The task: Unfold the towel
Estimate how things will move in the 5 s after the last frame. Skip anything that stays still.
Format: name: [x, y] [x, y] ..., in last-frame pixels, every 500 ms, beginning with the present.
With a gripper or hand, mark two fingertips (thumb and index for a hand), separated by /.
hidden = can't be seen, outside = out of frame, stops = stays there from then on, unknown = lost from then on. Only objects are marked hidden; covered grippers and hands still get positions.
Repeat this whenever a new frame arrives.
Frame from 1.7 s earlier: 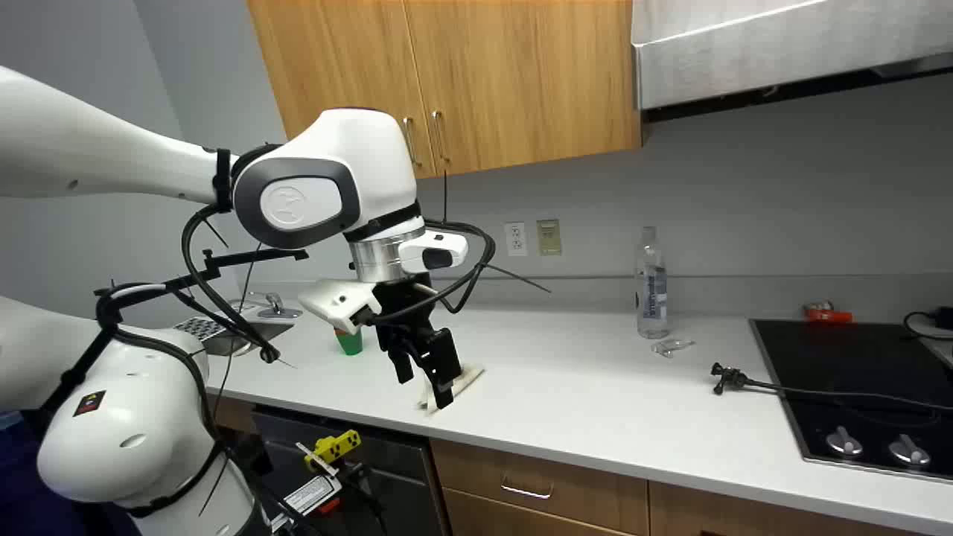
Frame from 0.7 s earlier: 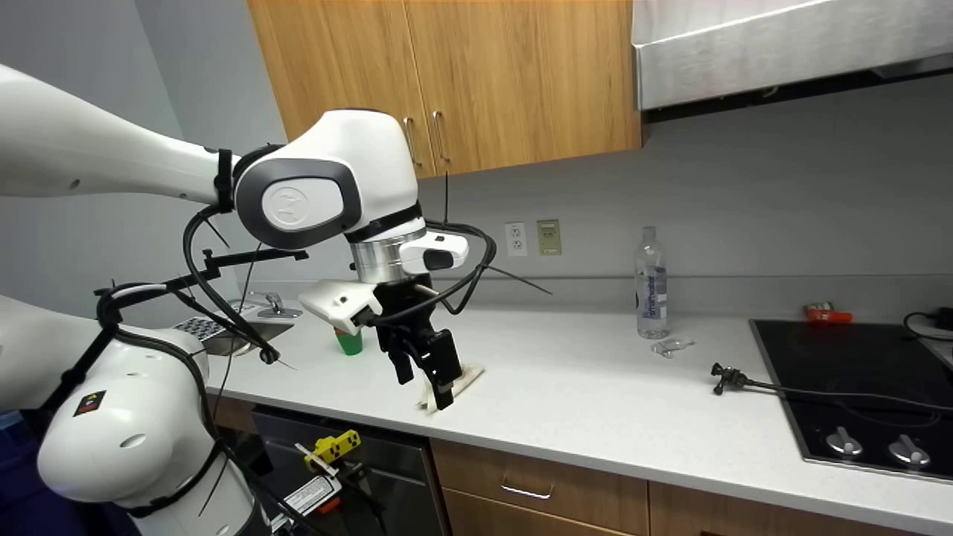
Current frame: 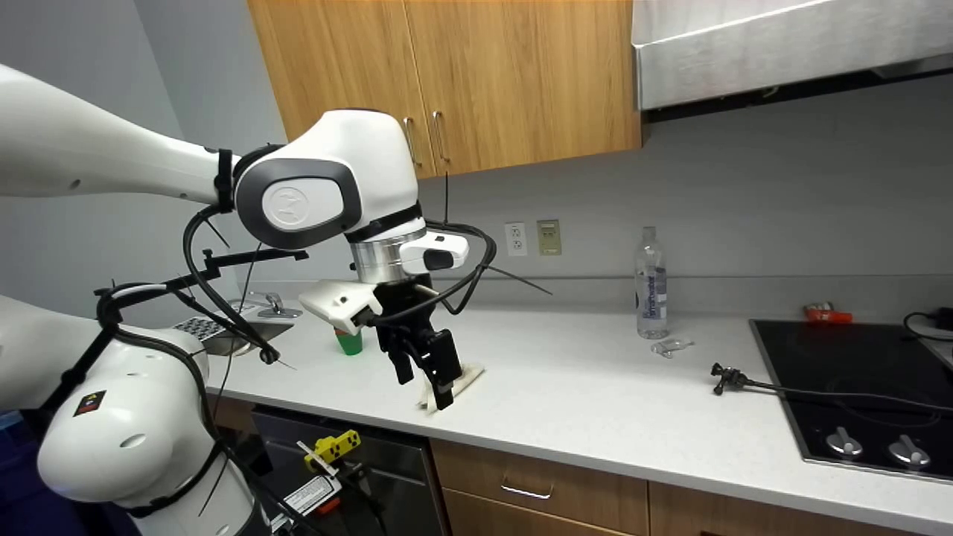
gripper: [446, 405]/[409, 383] [474, 398]/[433, 377] [563, 416]/[509, 390] [584, 417]/[522, 392] [552, 396]/[492, 378] [527, 395]/[469, 377] [524, 394]/[467, 377] [482, 360]/[433, 350] [452, 331]/[409, 326] [442, 329]/[400, 324] [441, 332]/[400, 325]

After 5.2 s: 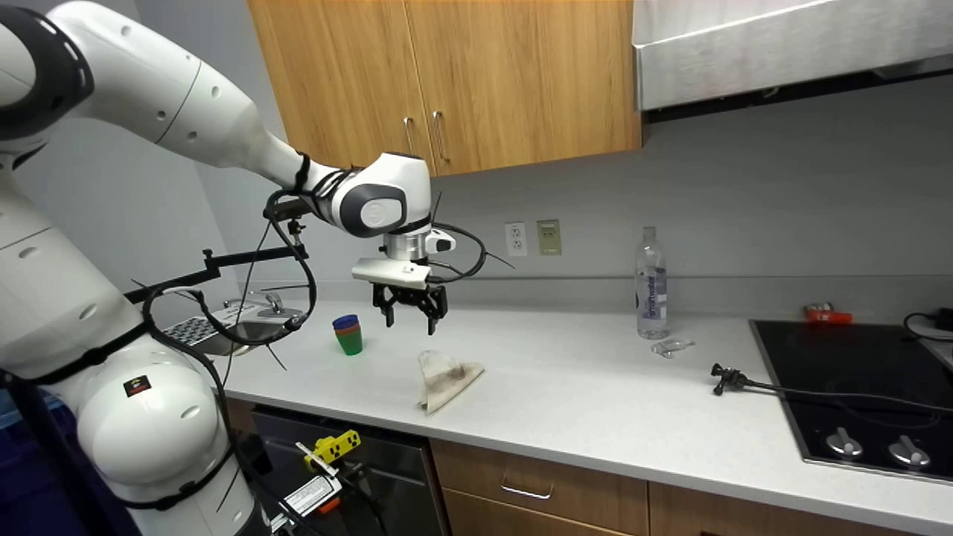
human hand: outside outside outside outside outside [45, 372]/[64, 375] [43, 385]/[65, 385] [43, 393]/[66, 393] [42, 396]/[66, 396] [40, 399]/[66, 398] [41, 412]/[66, 409]
gripper: [431, 333]/[393, 326] [415, 328]/[381, 325] [420, 330]/[387, 329] [422, 329]/[390, 328] [421, 333]/[390, 331] [419, 341]/[389, 339] [432, 354]/[403, 352] [435, 358]/[408, 355] [432, 358]/[419, 357] [430, 358]/[426, 357] [432, 359]/[412, 355]

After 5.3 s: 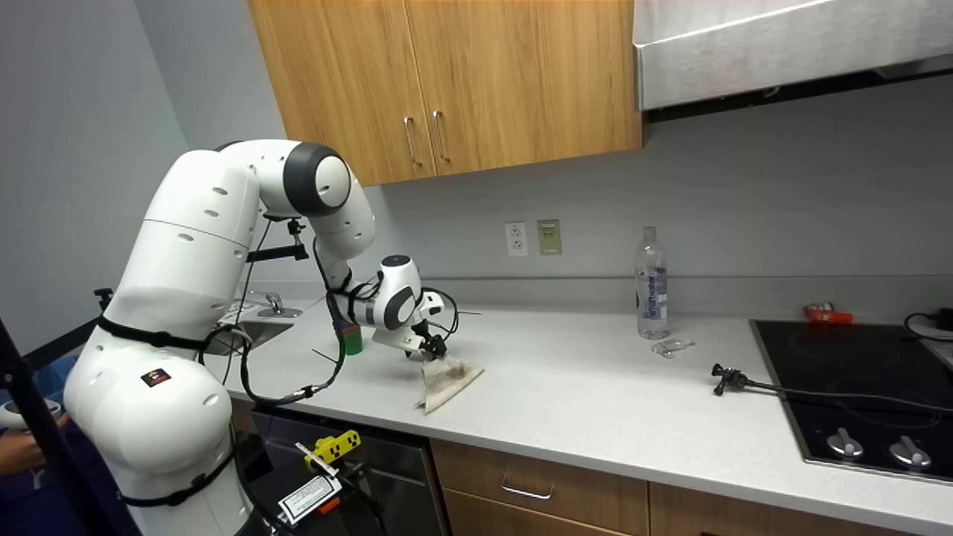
stained cream towel: [445, 381] [444, 381] [440, 379] [440, 376] [442, 375] [446, 374] [457, 377] [466, 384] [476, 387] stops
human hand: [42, 421]/[67, 417] [39, 414]/[64, 411] [34, 392]/[57, 393] outside outside [7, 400]/[21, 412] outside [15, 418]/[24, 426] outside outside outside
gripper: [435, 361]/[410, 355] [429, 363]/[416, 359] [425, 360]/[424, 360] [419, 346]/[419, 346] [426, 337]/[426, 337] [470, 340]/[470, 340] [495, 347]/[495, 347] [500, 350]/[494, 353] [501, 347]/[483, 355] [467, 351]/[444, 351] [453, 370]/[428, 362]

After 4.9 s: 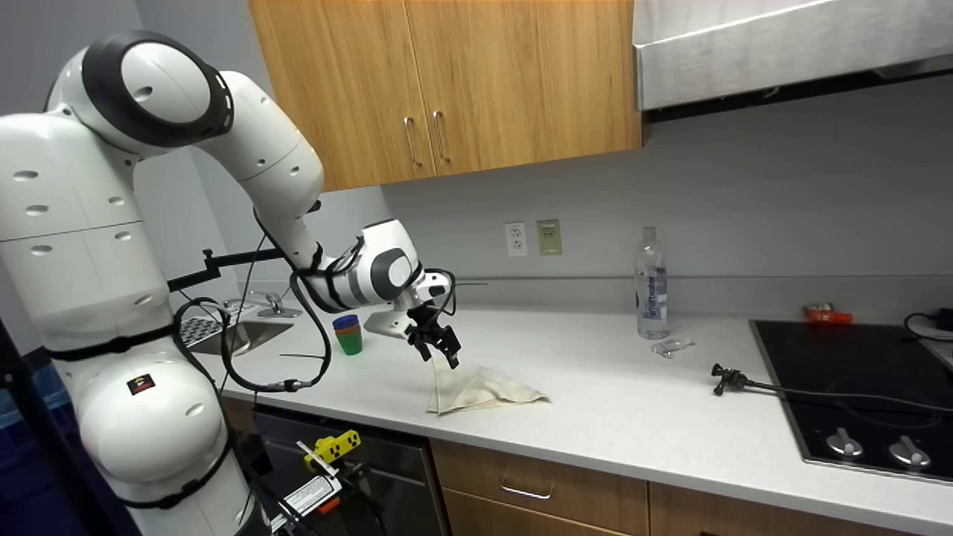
gripper: [454, 365]/[429, 359] [453, 372]/[427, 364] [457, 389]/[431, 381] [466, 398]/[438, 389] [460, 403]/[444, 396] [460, 402]/[455, 400] [467, 406]/[446, 397] [460, 405]/[450, 401] [459, 403]/[441, 397] [457, 401]/[441, 396] [449, 400]/[449, 399]

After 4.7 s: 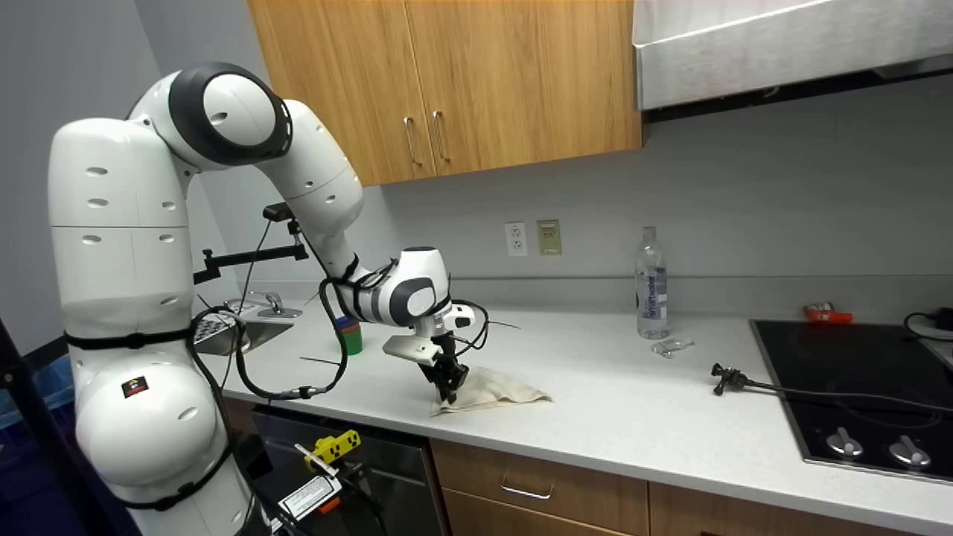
human hand: outside outside [43, 374]/[64, 381] [60, 403]/[80, 410] [70, 418]/[89, 423] [64, 413]/[84, 418] [48, 380]/[69, 390] outside outside outside outside
gripper: [453, 401]/[445, 398] [450, 398]/[449, 398] [474, 364]/[474, 364] [494, 337]/[494, 337] [516, 336]/[516, 336] [523, 333]/[518, 333] [524, 319]/[505, 320] [501, 323]/[477, 322] [473, 326]/[447, 325] [451, 306]/[425, 308] [446, 297]/[419, 301]

